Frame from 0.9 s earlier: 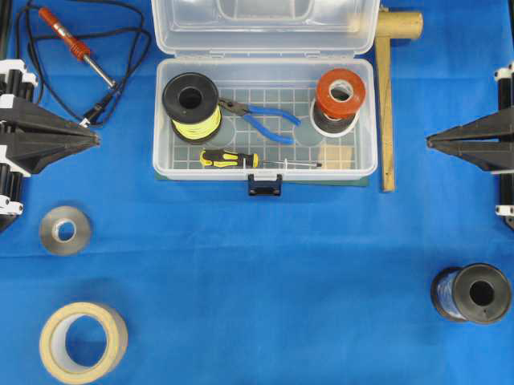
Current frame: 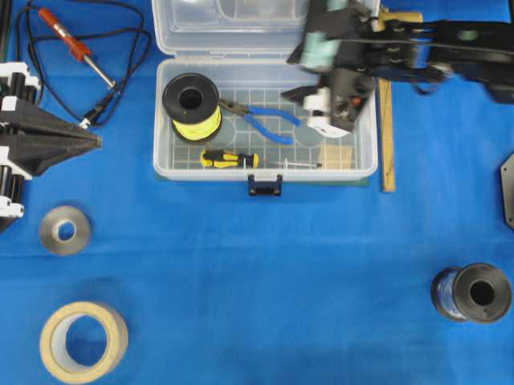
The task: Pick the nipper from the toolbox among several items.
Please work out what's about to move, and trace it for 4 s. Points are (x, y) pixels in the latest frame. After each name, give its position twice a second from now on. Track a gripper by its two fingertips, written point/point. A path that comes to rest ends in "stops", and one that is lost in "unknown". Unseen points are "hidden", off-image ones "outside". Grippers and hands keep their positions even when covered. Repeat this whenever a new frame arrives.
blue-handled nipper: (259, 120) (259, 120) (259, 120) (259, 113) (262, 97) (259, 232) (260, 269) stops
robot's left gripper: (93, 135)/(93, 140) (94, 136)/(94, 140) (95, 137)/(95, 141) (95, 137)/(95, 142) (94, 137)/(94, 141) (94, 137)/(94, 141) (99, 142)/(98, 147) stops
robot's right gripper: (281, 98)/(293, 57) (265, 120)/(274, 85) (266, 114)/(268, 103) (265, 107)/(268, 96) (280, 92)/(283, 78) (274, 225)/(274, 211) (271, 266)/(272, 254) (276, 275)/(280, 235) (305, 245)/(305, 190)

